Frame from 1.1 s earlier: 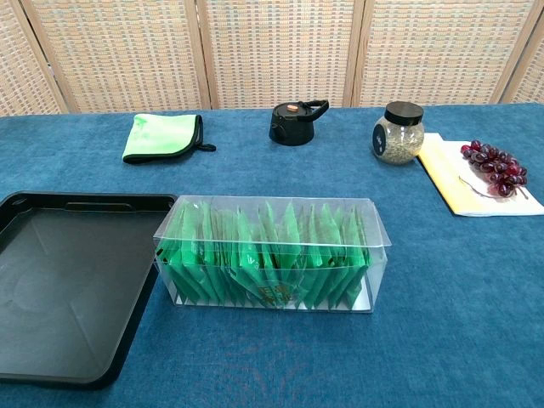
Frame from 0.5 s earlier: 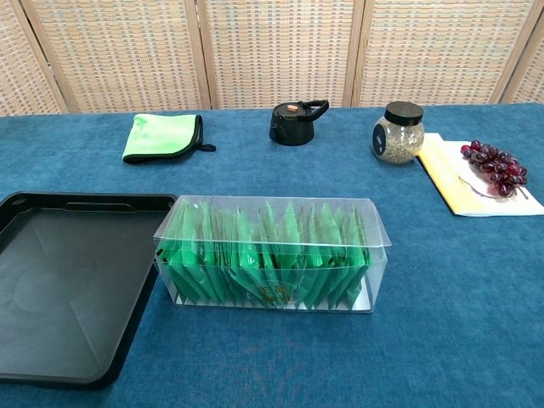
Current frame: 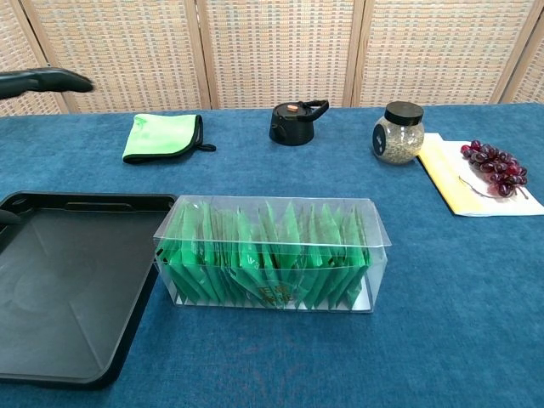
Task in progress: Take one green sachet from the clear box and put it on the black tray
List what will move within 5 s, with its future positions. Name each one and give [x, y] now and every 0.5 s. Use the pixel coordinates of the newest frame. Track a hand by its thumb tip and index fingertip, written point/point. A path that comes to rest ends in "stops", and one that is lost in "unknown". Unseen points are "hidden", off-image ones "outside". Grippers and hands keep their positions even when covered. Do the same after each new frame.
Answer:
clear plastic box lid: [274, 221] [274, 221] [274, 221] [274, 221] [275, 197] [277, 169] stops
silver and black robot hand: [20, 220]/[93, 87] [176, 252]/[269, 140] [250, 253]/[337, 155] [258, 257]/[343, 163] [268, 214]/[329, 152] [270, 158]/[308, 120] [242, 138]/[269, 107] [251, 175]/[293, 138] [246, 206]/[271, 187] [246, 217]/[269, 200] [247, 223]/[269, 205]

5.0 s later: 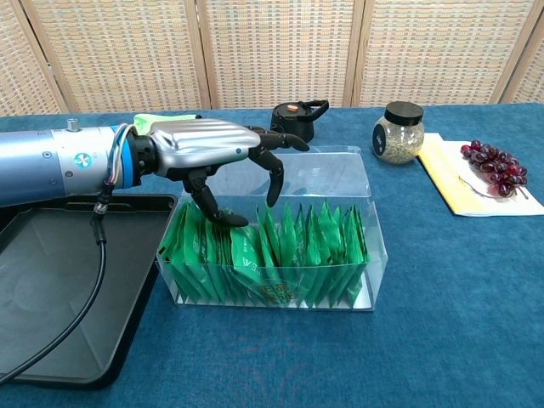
green sachet: [269, 253] [269, 253] [271, 254] [274, 254] [272, 253] [271, 234] [268, 177] [218, 130] [137, 166] [53, 251] [40, 283]
green sachet: [275, 248] [275, 248] [276, 249] [277, 250] [277, 250] [275, 230] [274, 172] [224, 123] [148, 156] [71, 239] [55, 257]
silver and black robot hand: [247, 223]/[269, 205] [254, 228]/[274, 213] [260, 227]/[274, 216] [264, 224]/[272, 220] [263, 224]/[266, 219] [265, 203]/[266, 199] [249, 143]/[252, 137] [190, 96]/[191, 90] [105, 118]/[107, 107] [18, 179]/[21, 163] outside

